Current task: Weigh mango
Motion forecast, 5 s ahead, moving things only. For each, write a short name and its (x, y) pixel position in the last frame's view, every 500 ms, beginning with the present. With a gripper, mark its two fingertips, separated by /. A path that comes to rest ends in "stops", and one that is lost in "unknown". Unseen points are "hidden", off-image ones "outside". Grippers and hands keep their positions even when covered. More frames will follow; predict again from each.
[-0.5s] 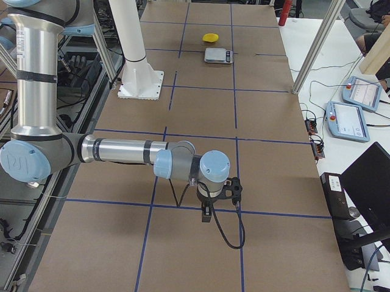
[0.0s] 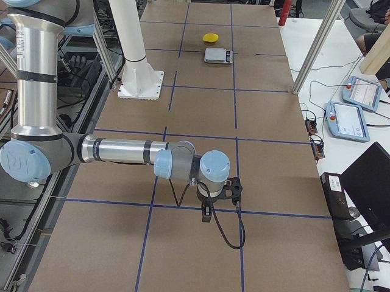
yellow mango: (210, 38) (210, 38) (210, 38) (210, 38) (210, 38) (210, 37) (206, 31) (211, 36) (216, 40) (221, 44) (220, 46)
right gripper: outside outside (219, 23)/(219, 19) (217, 29)/(217, 25) (214, 36)/(214, 33) (212, 42)/(212, 38) (207, 35)/(207, 32) (213, 40)/(213, 37) (218, 45)/(218, 41) (223, 49)/(223, 46) (224, 48)/(224, 44)

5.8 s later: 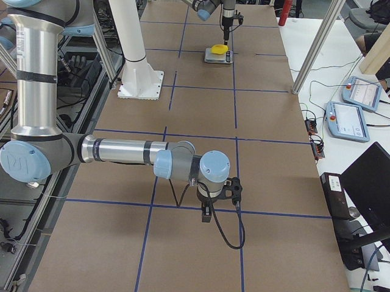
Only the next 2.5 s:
right gripper: (225, 46)/(225, 43) (232, 32)/(232, 28) outside outside outside outside

